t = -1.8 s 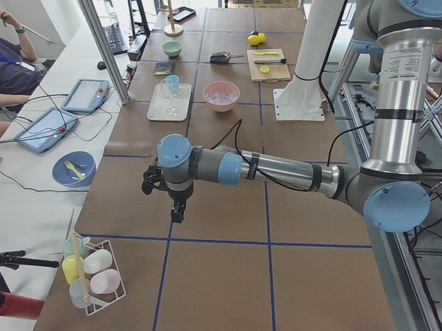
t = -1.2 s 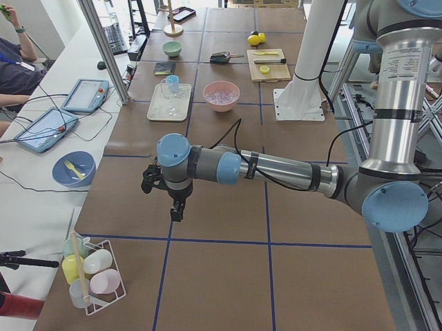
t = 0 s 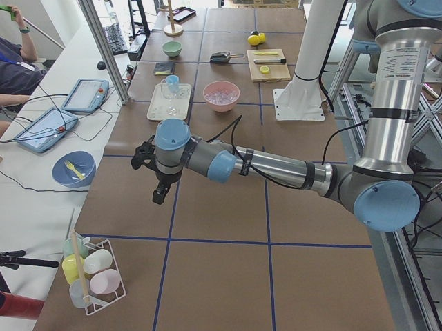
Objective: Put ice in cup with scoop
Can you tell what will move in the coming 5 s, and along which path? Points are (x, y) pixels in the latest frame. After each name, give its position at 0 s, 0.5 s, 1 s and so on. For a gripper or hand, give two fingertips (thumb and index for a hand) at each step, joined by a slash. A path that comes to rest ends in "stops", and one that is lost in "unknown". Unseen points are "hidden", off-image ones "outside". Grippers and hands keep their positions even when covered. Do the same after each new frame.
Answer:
robot's left gripper: (161, 201)/(173, 179) (156, 188)/(170, 169) (161, 167)/(179, 153) (180, 138)/(199, 130) (197, 119)/(214, 113) (214, 114)/(230, 111) (218, 113)/(234, 111) stops
robot's right gripper: (224, 4)/outside (222, 4)/outside (217, 8)/(215, 2) (213, 12)/(212, 6) (213, 15)/(211, 9) (212, 18)/(211, 13) (214, 23)/(213, 18) (220, 31)/(220, 26) (230, 46)/(231, 40) (238, 56)/(239, 48) (239, 58)/(239, 52)

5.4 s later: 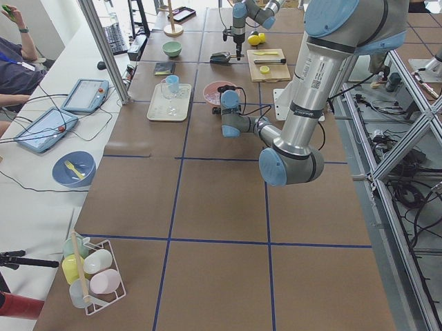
metal scoop: (223, 57) (223, 57) (223, 57) (221, 58) (219, 58) (220, 59) (221, 61) (223, 67) (225, 73) (225, 79) (224, 83)
person's hand: (7, 13)/(3, 8) (6, 14)/(2, 9) (5, 14)/(1, 9) (4, 15)/(1, 11) (4, 16)/(1, 12) stops
robot's right gripper: (239, 59)/(240, 54) (240, 59)/(241, 55) (241, 58)/(241, 56) (240, 57)/(239, 55) (235, 54)/(233, 52) (235, 51)/(233, 50) (239, 51)/(237, 49) (241, 51)/(238, 49) (239, 56)/(236, 55) (239, 61)/(235, 60) (238, 65)/(235, 63)

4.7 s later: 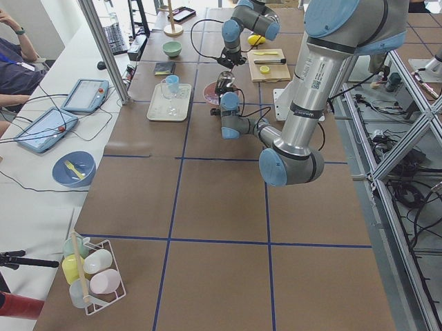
metal scoop: (225, 81) (224, 84) (222, 87) (221, 89) (220, 89) (221, 88) (219, 84) (211, 74) (202, 65) (195, 60) (190, 58)
robot's right gripper: (239, 63)/(235, 62) (238, 65)/(235, 64) (235, 72)/(232, 70) (235, 76)/(232, 75) (235, 76)/(232, 75) (235, 78)/(232, 77) (235, 78)/(232, 77) (232, 72)/(230, 70) (222, 59)/(220, 57) (210, 52)/(208, 50) (199, 48)/(197, 46)

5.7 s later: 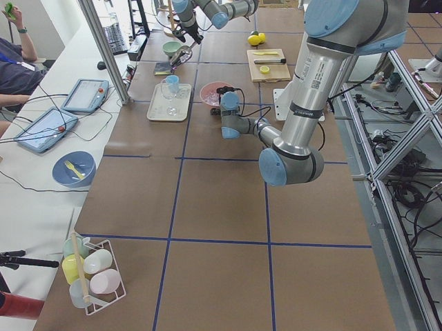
metal scoop: (182, 54) (182, 54) (182, 55) (181, 55) (178, 49) (173, 41) (182, 36) (196, 32) (208, 32) (215, 41) (220, 49)
robot's right gripper: (201, 41)/(198, 39) (200, 39)/(198, 37) (199, 39)/(196, 37) (199, 39)/(196, 37) (198, 39)/(196, 37) (194, 31)/(192, 29) (205, 24)/(204, 22) (221, 23)/(220, 21) (227, 37)/(227, 35) (235, 46)/(235, 45) (239, 50)/(239, 49)

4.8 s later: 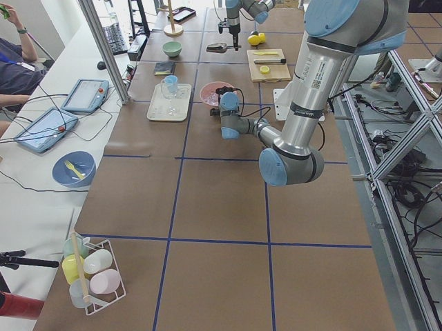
robot's left gripper: (215, 113)/(231, 112) (215, 113)/(231, 112) (215, 113)/(231, 112) (216, 114)/(231, 112) (215, 114)/(231, 113) (209, 114)/(224, 113) (193, 122)/(210, 121) (176, 138)/(194, 135) (147, 172)/(165, 161) (136, 214)/(153, 195) (159, 240)/(170, 215)
robot's right gripper: (238, 49)/(238, 47) (240, 52)/(240, 50) (241, 54)/(241, 52) (241, 55)/(240, 49) (232, 53)/(232, 45) (221, 39)/(220, 32) (218, 24)/(215, 16) (225, 9)/(221, 2) (229, 5)/outside stops

